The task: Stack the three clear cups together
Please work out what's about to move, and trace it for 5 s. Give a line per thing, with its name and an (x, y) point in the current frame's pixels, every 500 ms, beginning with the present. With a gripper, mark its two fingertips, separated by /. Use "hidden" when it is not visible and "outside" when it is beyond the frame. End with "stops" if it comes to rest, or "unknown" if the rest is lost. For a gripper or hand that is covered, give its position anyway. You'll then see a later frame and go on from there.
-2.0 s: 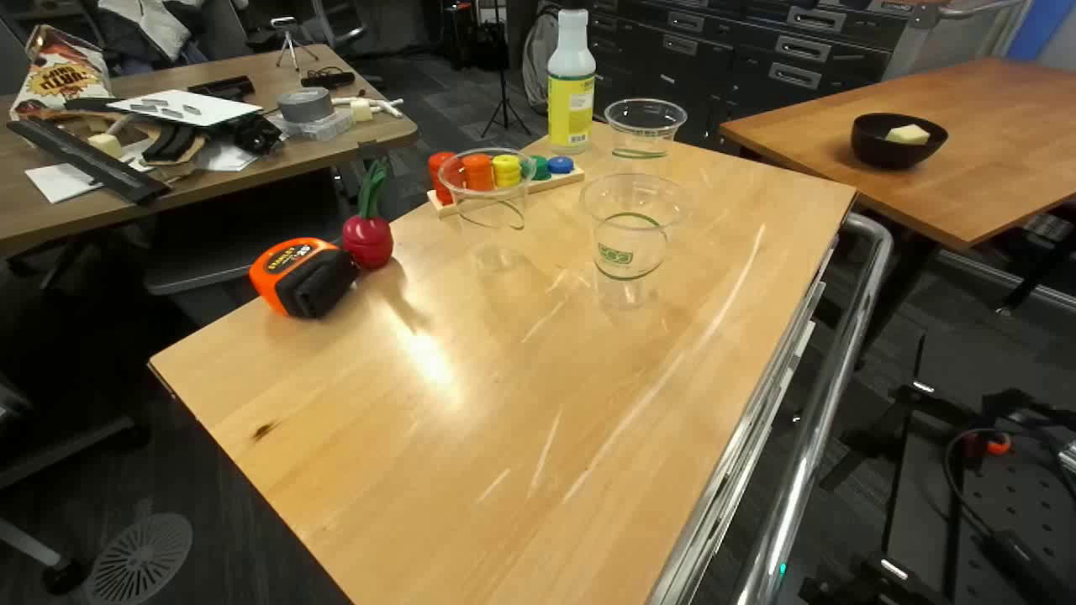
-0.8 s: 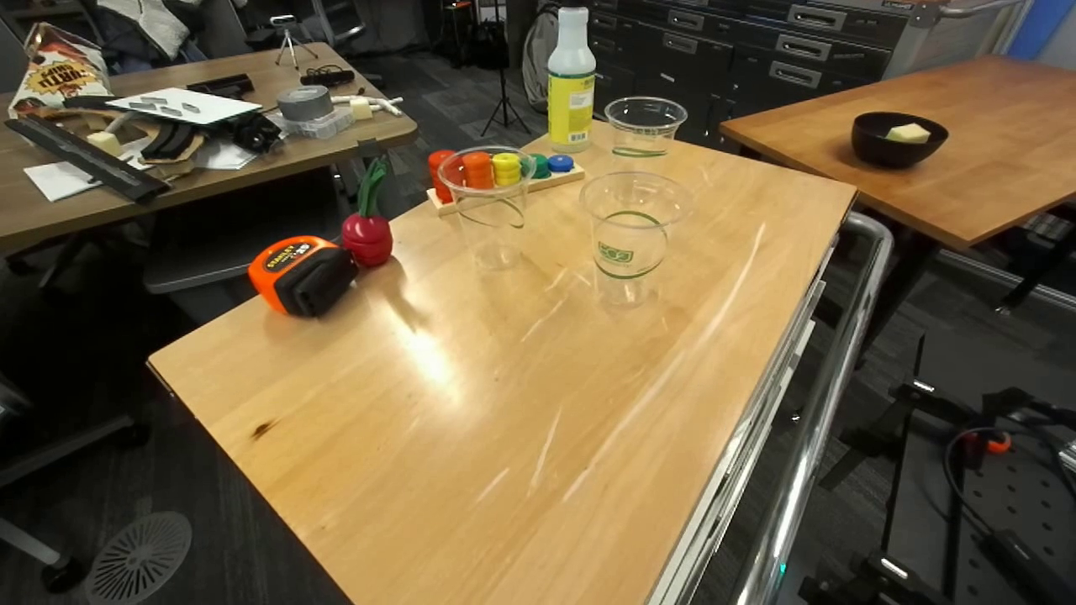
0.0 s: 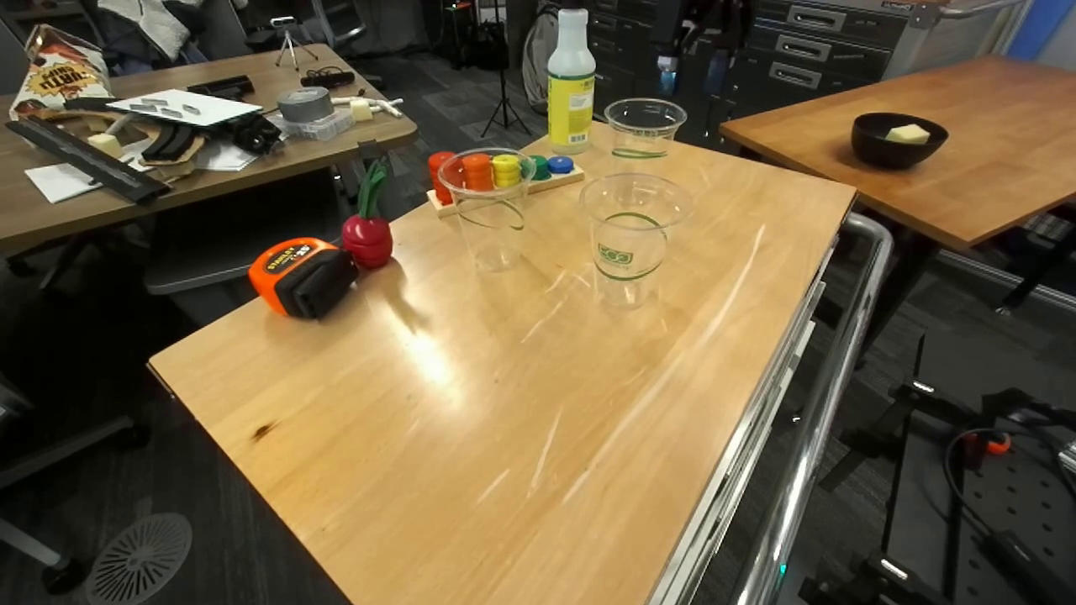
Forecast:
clear plastic cup: (641, 148) (641, 148) (651, 146) (643, 93) (641, 50) (673, 74) (690, 131) (680, 171) (671, 198) (664, 214) (652, 216)
clear plastic cup: (630, 240) (630, 240) (630, 240) (630, 240) (630, 240) (630, 240) (635, 238) (658, 228) (665, 224) (661, 223) (652, 225)
gripper: (712, 96)/(670, 101) (691, 120)/(657, 133) (677, 134)/(667, 137) (667, 116)/(665, 116) (668, 16)/(665, 16) (697, 14)/(694, 13) (710, 105)/(709, 105) (697, 141)/(697, 141) (681, 151)/(676, 156) (668, 98)/(655, 114) (646, 126)/(622, 141)

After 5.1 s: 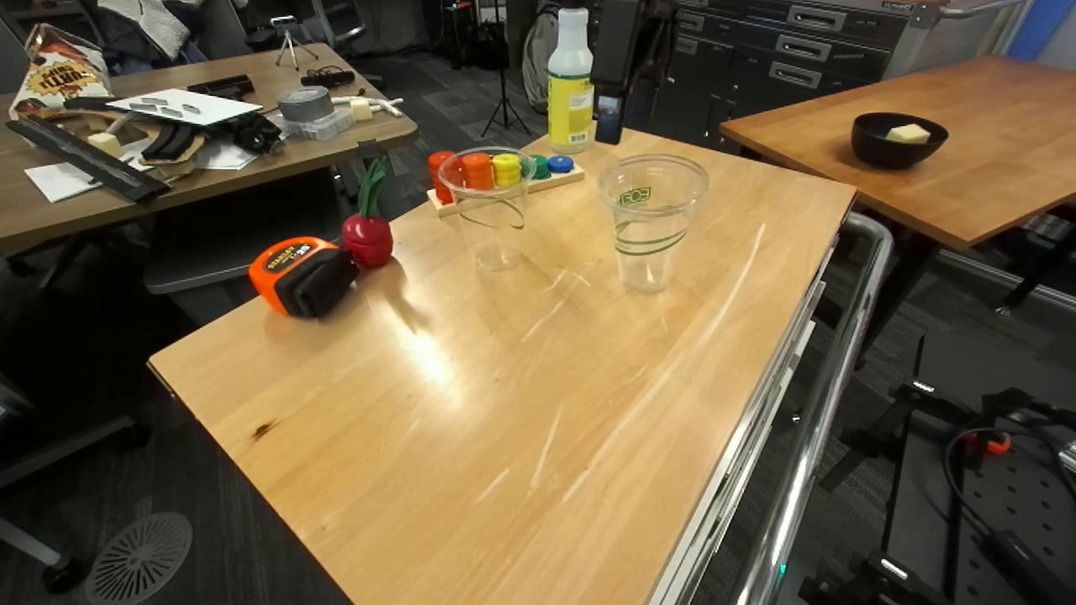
clear plastic cup: (491, 208) (491, 208) (491, 208) (492, 205) (496, 192) (515, 143) (570, 58) (628, 13) (668, 51) (688, 87) (679, 111)
gripper: (638, 131)/(611, 146) (566, 128)/(523, 141) (553, 160)/(508, 176) (533, 195)/(506, 206) (514, 185)/(512, 185) (533, 117)/(531, 118) outside outside (690, 38)/(688, 38) (708, 68)/(707, 68) (686, 92)/(685, 92)

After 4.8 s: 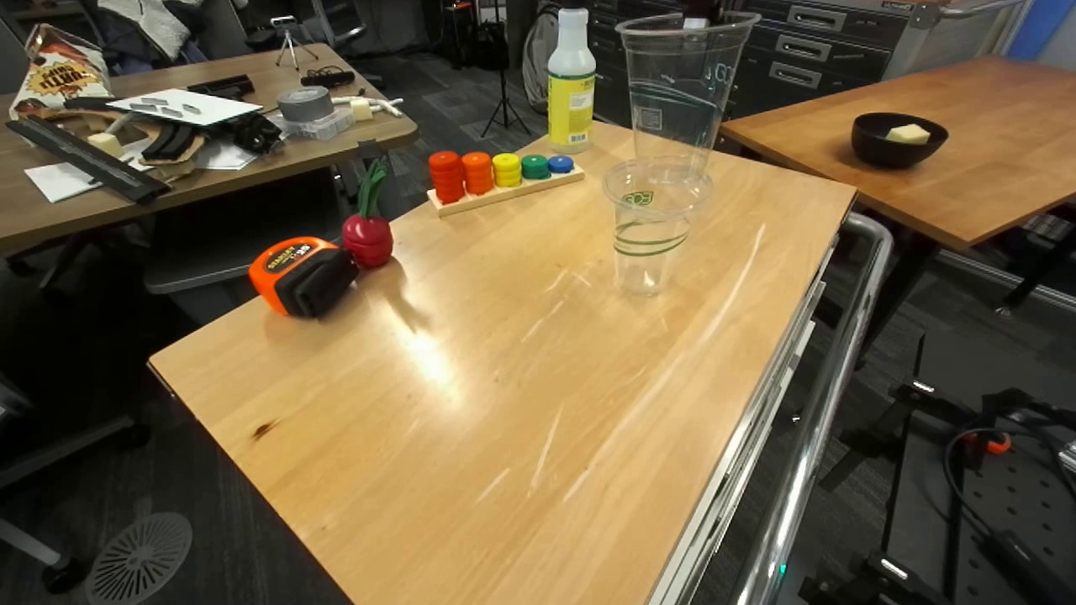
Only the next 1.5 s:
clear plastic cup: (679, 101) (679, 127) (665, 195) (658, 220)
gripper: (693, 84)/(692, 83) (686, 107)/(685, 107) (693, 133)/(687, 134) (693, 114)/(680, 119)

